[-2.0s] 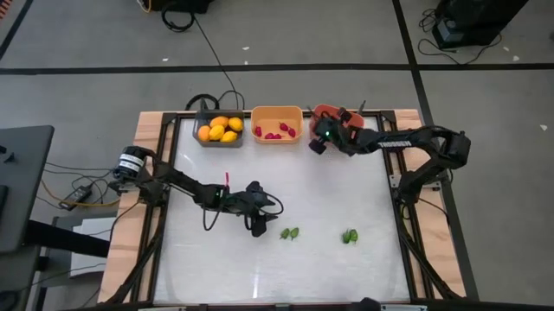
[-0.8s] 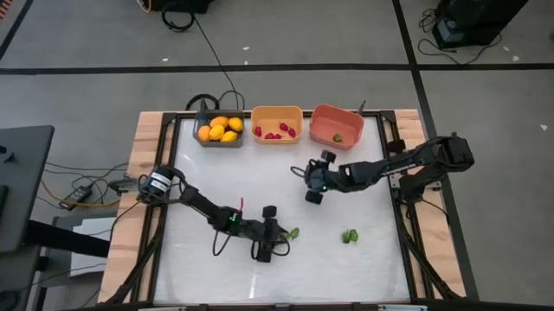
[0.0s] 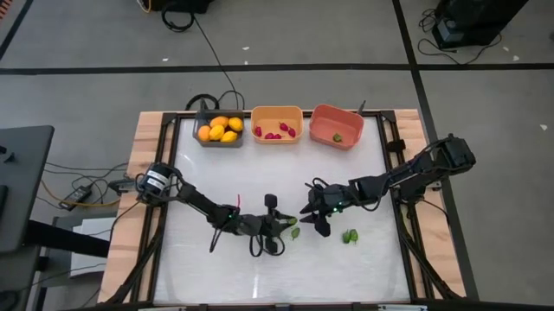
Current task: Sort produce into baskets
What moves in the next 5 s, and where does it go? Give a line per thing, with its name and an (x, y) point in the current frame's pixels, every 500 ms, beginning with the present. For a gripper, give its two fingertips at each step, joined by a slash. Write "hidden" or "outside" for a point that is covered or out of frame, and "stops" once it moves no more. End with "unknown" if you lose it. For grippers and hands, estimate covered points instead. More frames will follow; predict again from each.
small green pepper: (292, 221) (293, 220) (294, 219) (296, 213) (311, 176) (331, 135) stops
robot's left gripper: (295, 218)/(295, 223) (297, 215)/(297, 220) (297, 215)/(297, 220) (296, 216)/(296, 224) (290, 213)/(290, 225) (292, 215)/(291, 228) (292, 218)/(291, 231) (292, 216)/(291, 228) (292, 213)/(292, 226) (296, 227)/(294, 240) (296, 221)/(296, 230)
robot's right gripper: (300, 221)/(301, 213) (297, 223)/(297, 216) (296, 224)/(295, 218) (296, 220)/(296, 219) (311, 176)/(311, 176) (334, 135)/(336, 134) (333, 141)/(340, 135) (338, 161)/(341, 156) (349, 135)/(353, 132) (321, 160)/(324, 156) (317, 171)/(320, 167)

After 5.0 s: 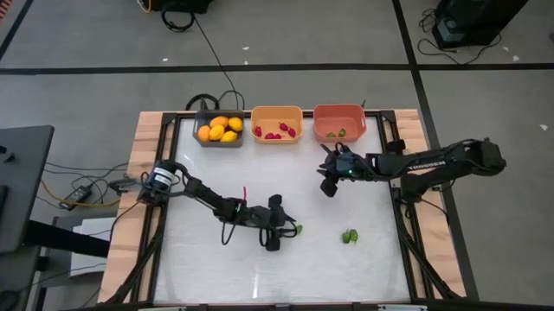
small green pepper: (299, 230) (298, 230) (299, 226) (299, 216) (298, 218) (299, 216) (299, 213) (298, 196) (298, 193) (298, 191) (308, 172)
robot's left gripper: (296, 221)/(296, 230) (298, 221)/(298, 235) (301, 223)/(302, 232) (303, 214)/(303, 218) (303, 212)/(304, 217) (303, 209)/(304, 214) (303, 209)/(304, 214) (302, 207)/(304, 214) (298, 206)/(299, 215) (284, 199)/(286, 208) (288, 197)/(290, 205)
robot's right gripper: (317, 171)/(320, 167) (315, 176)/(317, 172) (313, 180)/(315, 176) (306, 210)/(307, 204) (302, 220)/(304, 210) (303, 227)/(304, 217) (301, 219)/(302, 210) (301, 213)/(302, 210) (306, 191)/(309, 184) (297, 198)/(301, 188) (300, 183)/(301, 182)

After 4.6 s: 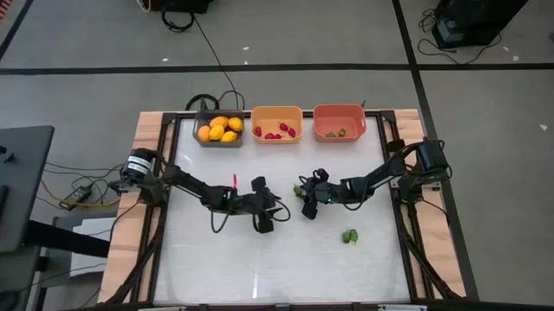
small green pepper: (298, 191) (310, 167) (323, 144) (325, 121) stops
robot's left gripper: (282, 199)/(284, 208) (288, 197)/(291, 206) (285, 195)/(287, 204) (285, 196)/(287, 205) (285, 199)/(287, 208) (286, 199)/(287, 208) (291, 193)/(292, 202) (292, 195)/(293, 204) (296, 200)/(297, 210) (307, 206)/(307, 222) (313, 209)/(312, 227)
robot's right gripper: (297, 196)/(300, 188) (304, 175)/(305, 174) (333, 134)/(336, 132) (328, 137)/(337, 130) (318, 190)/(320, 181) (339, 225)/(339, 216) (347, 238)/(349, 228) (355, 247)/(356, 238) (352, 236)/(354, 227) (359, 240)/(362, 231) (355, 235)/(359, 227)

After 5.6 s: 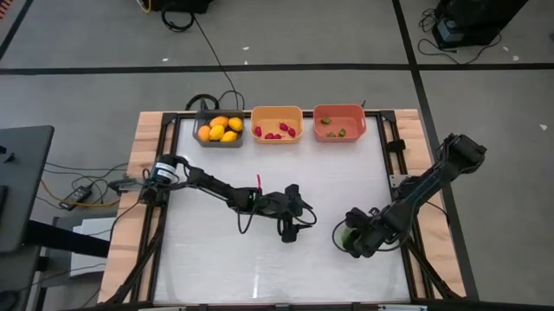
small green pepper: (350, 232) (340, 216) (336, 211) (336, 212) hidden hidden hidden hidden hidden hidden hidden
robot's left gripper: (312, 208)/(312, 226) (312, 208)/(311, 226) (308, 207)/(307, 223) (308, 205)/(309, 219) (307, 206)/(308, 220) (291, 203)/(293, 216) (296, 208)/(296, 211) (298, 206)/(298, 212) (302, 211)/(302, 216) (303, 213)/(303, 223) (298, 209)/(298, 223)
robot's right gripper: (352, 237)/(356, 233) (342, 214)/(342, 214) (340, 207)/(341, 205) (347, 210)/(347, 210) (327, 211)/(327, 210) (332, 208)/(332, 208) (315, 213)/(315, 212) (304, 219)/(308, 209) (300, 219)/(303, 212) (302, 215)/(303, 215) (320, 189)/(320, 189)

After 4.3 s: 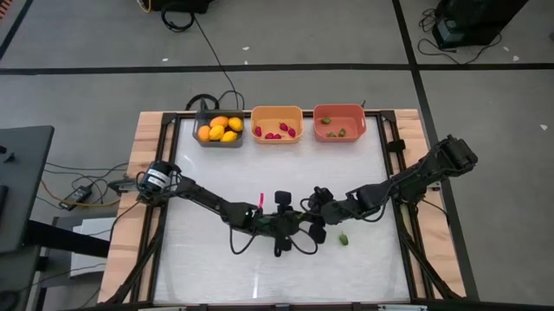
small green pepper: hidden hidden hidden (320, 171) (324, 157) hidden hidden hidden (345, 130) stops
robot's left gripper: (302, 212)/(302, 219) (300, 213)/(300, 226) (293, 196)/(294, 210) (276, 185)/(279, 196) (263, 176)/(266, 187) (261, 166)/(265, 177) (260, 167)/(265, 177) (261, 167)/(266, 178) (264, 165)/(268, 175) (264, 164)/(269, 175) (265, 172)/(269, 183)
robot's right gripper: (302, 217)/(302, 216) (313, 200)/(313, 200) (321, 178)/(321, 178) (322, 175)/(322, 175) (323, 164)/(324, 163) (341, 134)/(342, 134) (339, 128)/(349, 122) (338, 187)/(344, 178) (347, 225)/(354, 216) (343, 241)/(348, 232) (329, 206)/(330, 204)

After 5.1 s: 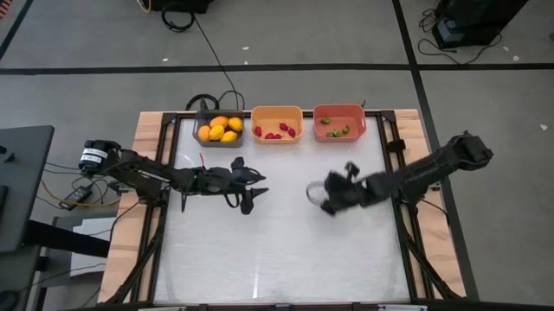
robot's left gripper: (266, 177)/(269, 187) (264, 183)/(267, 193) (264, 181)/(267, 191) (253, 172)/(255, 181) (233, 175)/(234, 182) (229, 173)/(230, 179) (227, 173)/(229, 179) (227, 172)/(228, 177) (228, 176)/(228, 176) (227, 177)/(227, 177) (220, 180)/(220, 180)
robot's right gripper: (326, 188)/(327, 186) (328, 133)/(331, 129) (323, 137)/(330, 129) (322, 159)/(322, 158) (346, 174)/(346, 173) (347, 181)/(347, 181) (346, 181)/(346, 181) (346, 180)/(346, 180) (344, 181)/(344, 181) (345, 182)/(344, 181) (346, 174)/(346, 172)

